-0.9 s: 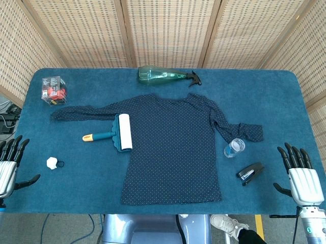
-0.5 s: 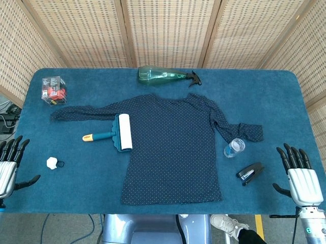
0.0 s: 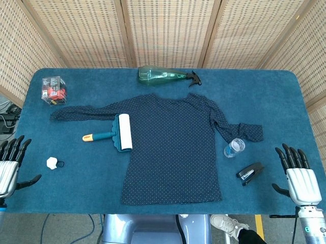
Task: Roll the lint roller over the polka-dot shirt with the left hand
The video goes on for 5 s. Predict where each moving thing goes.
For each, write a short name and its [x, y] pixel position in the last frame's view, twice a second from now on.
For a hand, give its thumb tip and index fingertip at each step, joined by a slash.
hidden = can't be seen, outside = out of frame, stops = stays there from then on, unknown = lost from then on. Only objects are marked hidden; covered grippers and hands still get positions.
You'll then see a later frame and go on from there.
teal lint roller: [116, 134] [116, 134] [116, 134] [116, 134] [116, 134] [116, 134] [116, 134] [123, 129] [128, 131] [128, 134] [130, 137]
left hand: [41, 175]/[31, 139] [46, 163]/[35, 131] [66, 144]/[62, 125] [82, 136]/[80, 124] [90, 137]/[88, 127] [98, 141]/[98, 130] [103, 141]/[104, 131] [109, 136]/[109, 127] [113, 136]/[115, 127] [112, 138]/[117, 129] [114, 141]/[120, 132]

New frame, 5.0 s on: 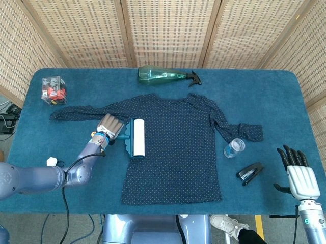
teal lint roller: [130, 137] [137, 139] [155, 141] [154, 143] [131, 140] [127, 138] [145, 140] [160, 142] [142, 140] [121, 137] [108, 135]
left hand: [114, 141]/[120, 132] [122, 143]/[130, 134] [142, 145]/[149, 137] [141, 147]/[148, 139] [119, 144]/[125, 135] [114, 142]/[120, 134] [133, 144]/[138, 136] [149, 146]/[153, 138] [131, 145]/[135, 137] [109, 142]/[113, 133] [98, 140]/[102, 121]
right hand: [274, 185]/[277, 148] [271, 185]/[274, 149] [269, 186]/[271, 150] [268, 187]/[269, 151] [265, 188]/[265, 153] [264, 189]/[263, 153] [266, 187]/[267, 152] [268, 186]/[270, 151] [265, 188]/[265, 153] [261, 191]/[259, 156] [258, 192]/[256, 157]

